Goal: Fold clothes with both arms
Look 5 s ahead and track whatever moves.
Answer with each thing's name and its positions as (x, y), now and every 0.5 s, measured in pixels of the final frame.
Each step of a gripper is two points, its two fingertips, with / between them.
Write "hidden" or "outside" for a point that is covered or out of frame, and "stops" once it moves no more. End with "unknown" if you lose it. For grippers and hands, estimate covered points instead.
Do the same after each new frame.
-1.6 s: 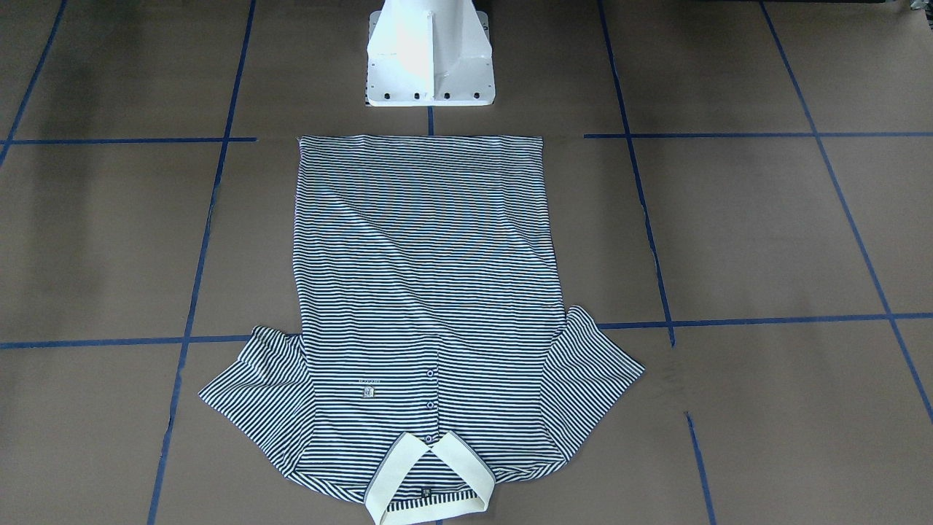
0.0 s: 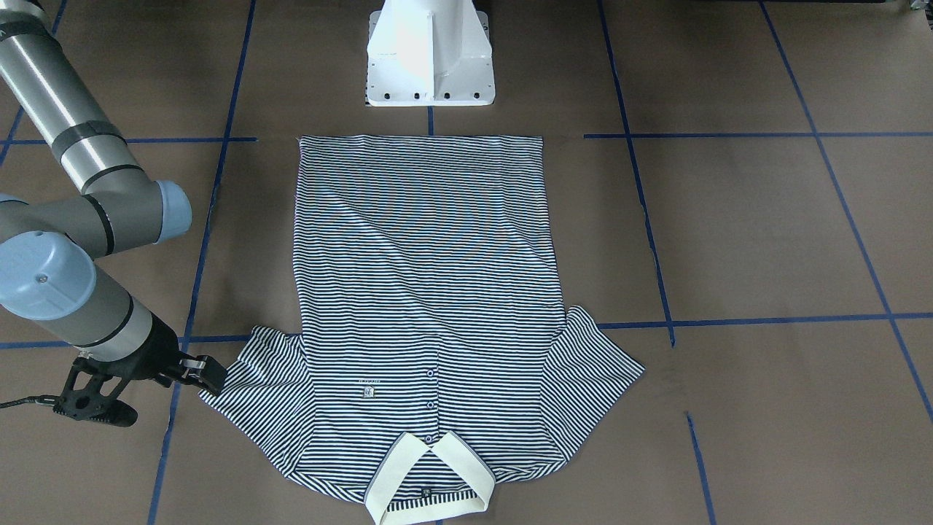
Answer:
robot's left gripper: outside outside outside outside outside outside outside outside outside/(889, 149) (780, 262)/(733, 256) (695, 347)/(650, 351)
robot's right gripper: (225, 395)/(181, 388) (222, 399)/(186, 392) (217, 398)/(188, 392) (212, 396)/(198, 393) (220, 398)/(219, 398) (286, 388)/(285, 388) (343, 397)/(342, 397) (365, 396)/(363, 395) (394, 390)/(354, 383) (365, 365)/(310, 357) (289, 315)/(238, 310)

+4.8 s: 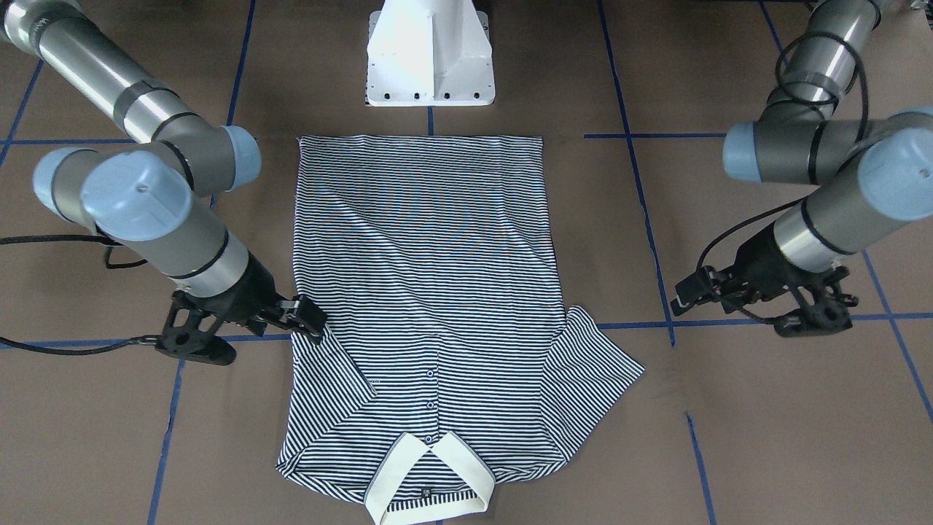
robot's left gripper: (723, 315)/(675, 315) (665, 364)/(623, 369) (652, 368)/(617, 372) (652, 375)/(621, 378) (639, 375)/(623, 376) (605, 377)/(604, 377) (543, 378)/(542, 379) (523, 380)/(522, 380) (525, 378)/(516, 381) (541, 351)/(505, 357) (551, 320)/(515, 324)
robot's right gripper: (320, 339)/(268, 333) (263, 289)/(213, 286) (255, 284)/(205, 280) (254, 284)/(205, 280) (256, 283)/(207, 279) (258, 283)/(209, 279) (259, 283)/(210, 279) (266, 288)/(217, 284) (288, 266)/(238, 266) (338, 188)/(294, 187) (357, 151)/(323, 140)

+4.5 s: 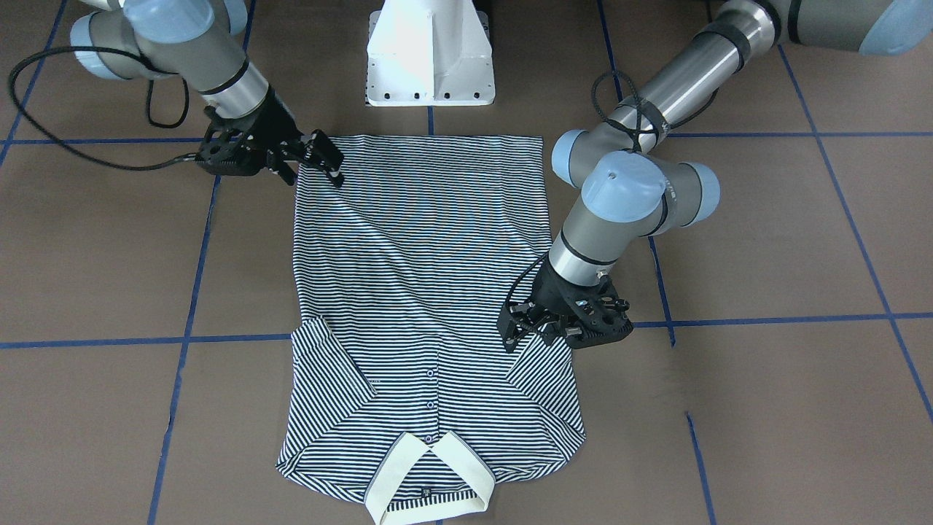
robot's left gripper: (542, 349)/(506, 355) (551, 320)/(515, 324) (552, 319)/(515, 323) (552, 319)/(514, 322) (553, 319)/(515, 323) (557, 319)/(519, 322) (559, 318)/(521, 322) (546, 264)/(509, 266) (541, 163)/(510, 167) (556, 145)/(528, 151) (555, 140)/(529, 146)
robot's right gripper: (339, 187)/(295, 185) (356, 150)/(323, 140) (337, 160)/(309, 147) (313, 155)/(286, 142) (315, 146)/(290, 134) (312, 145)/(298, 138) (304, 145)/(304, 144) (304, 141)/(303, 140) stops

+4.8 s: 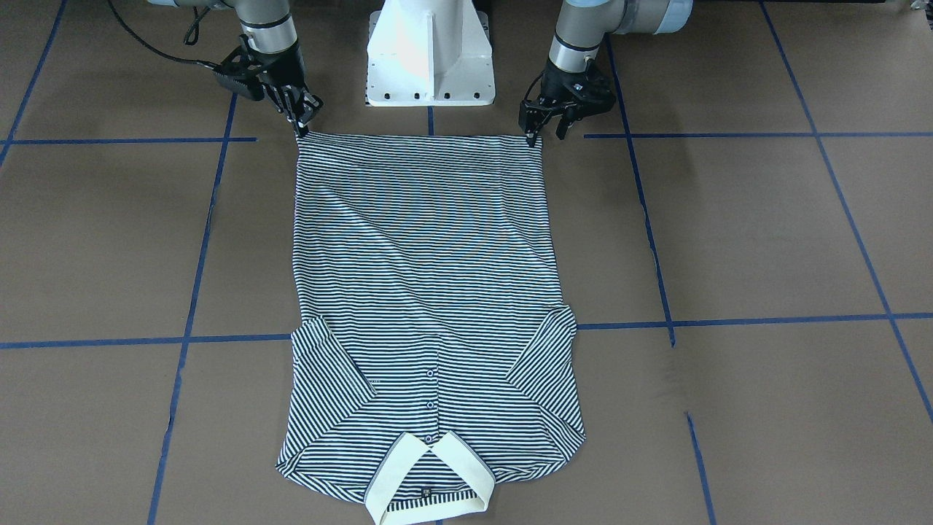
striped polo shirt: (429, 330) (429, 330) (429, 330) (428, 318) (428, 294) (427, 270) (430, 296) (432, 321) (435, 326) (437, 331) (438, 334)
robot's left gripper: (557, 141)/(529, 147) (550, 140)/(527, 145) (539, 143)/(532, 144) (533, 138)/(533, 138) (533, 94)/(533, 94) (527, 62)/(527, 62) (538, 130)/(538, 130) (561, 239)/(560, 239) (578, 311)/(578, 311) (584, 334)/(583, 334) (589, 343)/(588, 343)
robot's right gripper: (304, 136)/(303, 136) (302, 137)/(301, 136) (301, 137)/(301, 136) (302, 136)/(301, 135) (299, 103)/(298, 103) (291, 93)/(291, 92) (296, 146)/(296, 145) (290, 241)/(289, 241) (284, 320)/(283, 319) (294, 363)/(293, 362) (300, 375)/(299, 374)

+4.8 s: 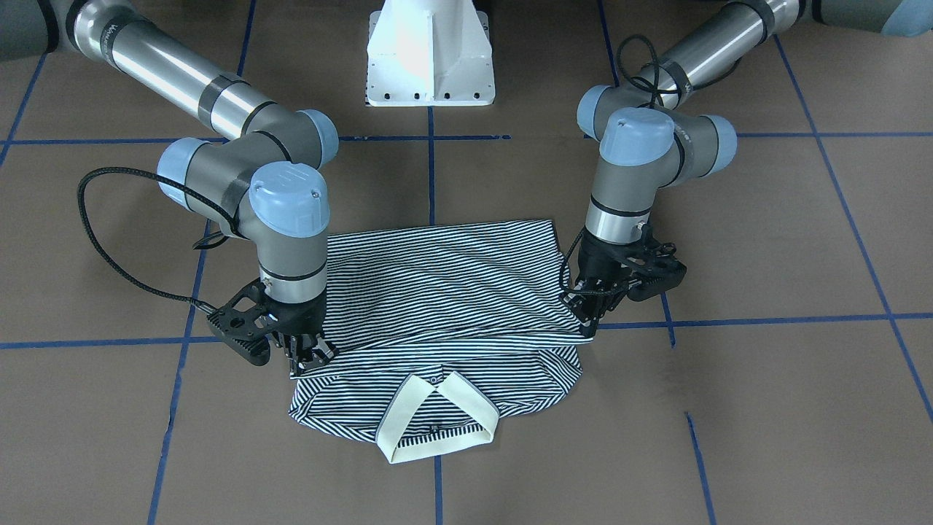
robot's left gripper: (586, 340)/(586, 340) (591, 346)/(591, 346) (592, 348)/(592, 348) (593, 344)/(592, 344) (597, 342)/(596, 342) (606, 347)/(606, 347) (606, 353)/(606, 353) (606, 353)/(600, 356) (605, 348)/(597, 351) (608, 335)/(600, 337) (607, 331)/(600, 334)
robot's right gripper: (300, 372)/(300, 372) (296, 378)/(295, 378) (294, 381)/(293, 380) (296, 378)/(296, 377) (289, 371)/(288, 370) (283, 374)/(282, 374) (279, 378)/(279, 377) (293, 385)/(279, 375) (308, 368)/(291, 358) (302, 311)/(279, 298) (311, 287)/(288, 272)

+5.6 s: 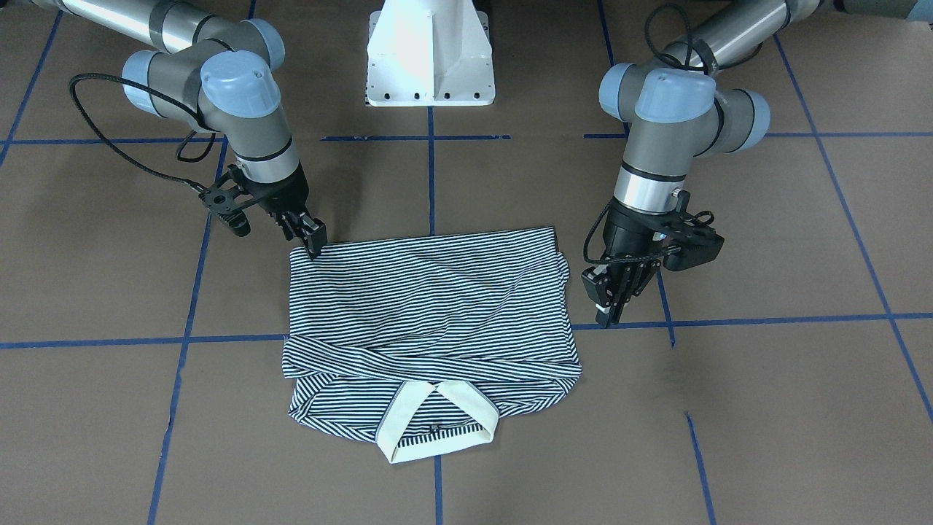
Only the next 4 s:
striped polo shirt: (432, 334) (432, 334) (432, 334) (425, 326) (411, 308) (396, 280) (380, 249) (364, 219) (359, 209)
robot's left gripper: (610, 328)/(602, 330) (611, 328)/(603, 331) (612, 329)/(605, 331) (614, 330)/(606, 333) (606, 323)/(598, 326) (552, 271)/(544, 272) (512, 218)/(498, 220) (506, 185)/(490, 190) (509, 182)/(493, 188)
robot's right gripper: (316, 257)/(295, 240) (314, 260)/(292, 241) (311, 264)/(289, 245) (304, 259)/(299, 255) (301, 224)/(300, 223) (292, 104)/(291, 103) (301, 78)/(283, 67) (300, 108)/(262, 82) (296, 114)/(258, 88)

